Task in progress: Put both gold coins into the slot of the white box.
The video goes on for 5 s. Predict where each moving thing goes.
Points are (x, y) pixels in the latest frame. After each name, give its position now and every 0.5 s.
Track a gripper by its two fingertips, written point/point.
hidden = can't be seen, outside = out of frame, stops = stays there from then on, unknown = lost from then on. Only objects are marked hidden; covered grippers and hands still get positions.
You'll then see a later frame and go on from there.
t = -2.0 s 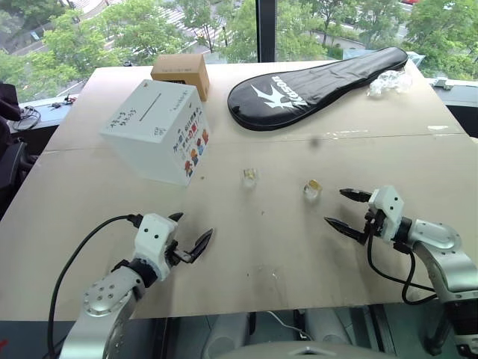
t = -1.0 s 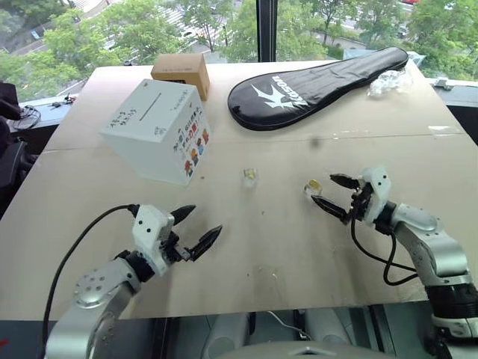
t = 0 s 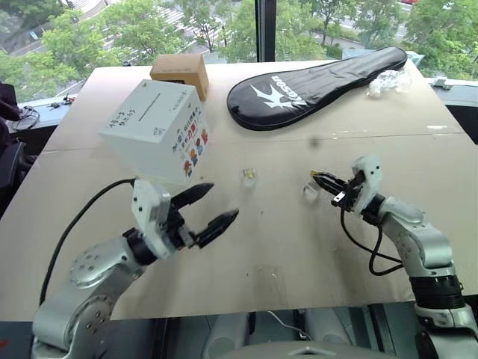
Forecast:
gold coin: (315, 175) (273, 167) (257, 167) (256, 168) hidden hidden hidden hidden hidden hidden hidden
left gripper: (214, 184)/(238, 209) (239, 162)/(253, 169) (250, 160)/(253, 162) (233, 153)/(235, 156) (186, 130)/(188, 133) (139, 107)/(142, 109) (134, 102)/(136, 104) (131, 106)/(144, 108) (139, 137)/(167, 142) (167, 190)/(195, 200) (175, 204)/(201, 215)
right gripper: (314, 174)/(312, 177) (275, 165)/(272, 168) (259, 163)/(255, 168) (262, 154)/(256, 165) (272, 131)/(263, 151) (282, 108)/(269, 137) (286, 101)/(272, 131) (285, 103)/(272, 132) (286, 126)/(273, 152) (288, 163)/(275, 184) (264, 170)/(254, 187)

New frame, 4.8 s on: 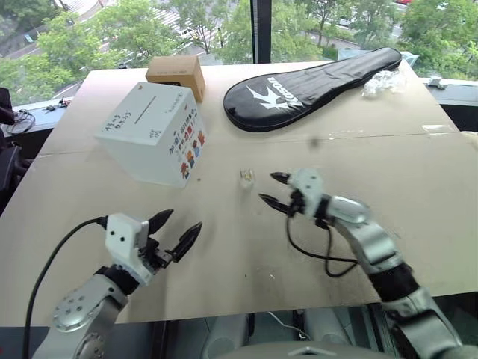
gold coin: (249, 174) (242, 165) (236, 156) (224, 151) (217, 151) (210, 150) (204, 142) (150, 115) (117, 103) (119, 109) (121, 114)
left gripper: (173, 209)/(202, 222) (177, 195)/(199, 205) (181, 181)/(197, 187) (192, 165)/(198, 168) (200, 162)/(205, 165) (208, 159)/(212, 161) (207, 150)/(210, 152) (152, 123)/(155, 125) (118, 110)/(121, 112) (119, 114)/(122, 115) (122, 119)/(125, 120)
right gripper: (270, 174)/(258, 194) (255, 162)/(247, 176) (239, 151)/(235, 157) (224, 145)/(221, 149) (217, 145)/(214, 149) (210, 146)/(207, 149) (222, 137)/(215, 142) (257, 115)/(241, 135) (275, 99)/(255, 128) (280, 91)/(259, 120) (280, 90)/(258, 117)

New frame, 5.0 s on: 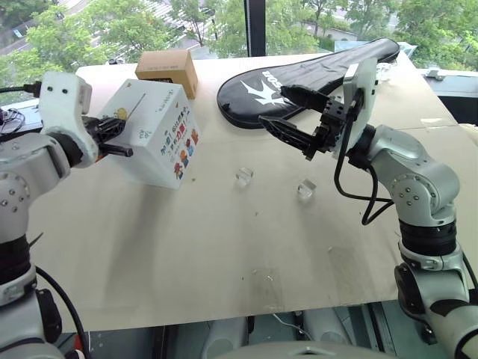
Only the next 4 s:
left gripper: (122, 119)/(125, 120) (127, 118)/(130, 120) (119, 119)/(122, 121) (119, 119)/(121, 121) (119, 120)/(121, 122) (119, 121)/(121, 123) (116, 121)/(123, 124) (127, 112)/(153, 119) (140, 114)/(179, 126)
right gripper: (280, 90)/(258, 117) (280, 89)/(258, 116) (281, 89)/(258, 116) (279, 89)/(258, 117) (277, 92)/(258, 122) (277, 94)/(258, 125) (278, 93)/(258, 124) (282, 99)/(264, 130) (303, 123)/(287, 152)

